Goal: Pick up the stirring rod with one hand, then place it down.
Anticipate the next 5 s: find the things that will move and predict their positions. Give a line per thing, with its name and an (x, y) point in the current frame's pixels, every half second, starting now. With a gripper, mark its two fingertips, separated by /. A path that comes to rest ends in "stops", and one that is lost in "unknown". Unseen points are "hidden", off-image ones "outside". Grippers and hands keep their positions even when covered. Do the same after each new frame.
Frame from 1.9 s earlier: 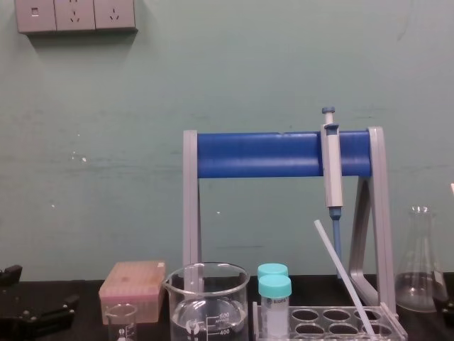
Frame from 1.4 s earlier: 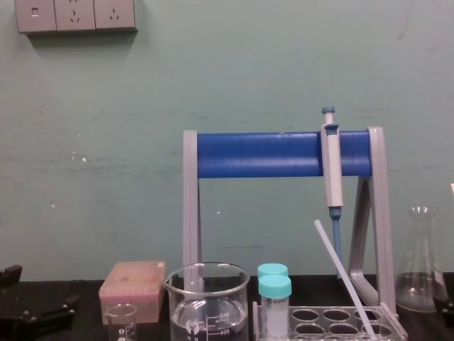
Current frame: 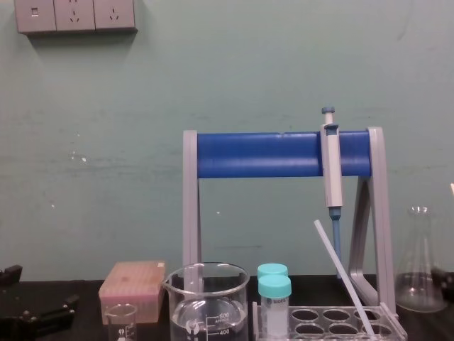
white stirring rod: (354, 298) (354, 298) (354, 298) (354, 298) (354, 298) (354, 298) (354, 298) (355, 297) (355, 297) (348, 220) (355, 212)
right gripper: (435, 275)/(453, 254) (392, 266)/(418, 247) (349, 257)/(382, 241) (306, 248)/(345, 234) (307, 254)/(342, 242) (308, 260)/(339, 250) (309, 266)/(336, 258) (321, 264)/(327, 261) (321, 264)/(327, 261) (319, 175)/(326, 172) (327, 169)/(334, 166)

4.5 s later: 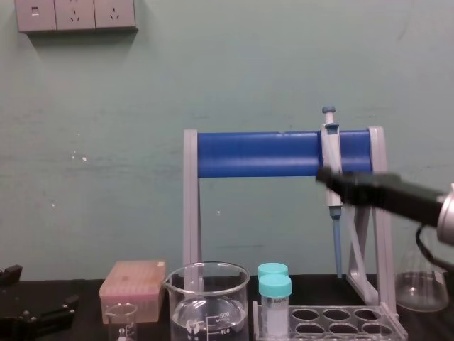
white stirring rod: (348, 220) (355, 212) (360, 205) stops
right gripper: (319, 175)/(326, 172) (327, 169)/(334, 166) (333, 164)/(340, 161) stops

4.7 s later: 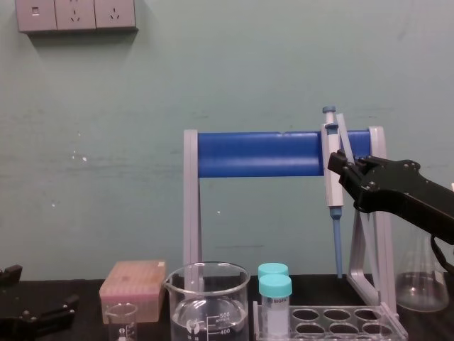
white stirring rod: (360, 202) (359, 204) (356, 214) (350, 235) (345, 257) (345, 277) (346, 285) (350, 296) stops
right gripper: (332, 161)/(339, 158) (332, 163)/(339, 159) (328, 172)/(336, 169) (321, 195)/(328, 191) (314, 219)/(321, 214) (308, 242)/(316, 238) (307, 249)/(316, 245) (303, 250)/(321, 243) (311, 214)/(339, 204) (319, 177)/(357, 165) (337, 170)/(383, 154)

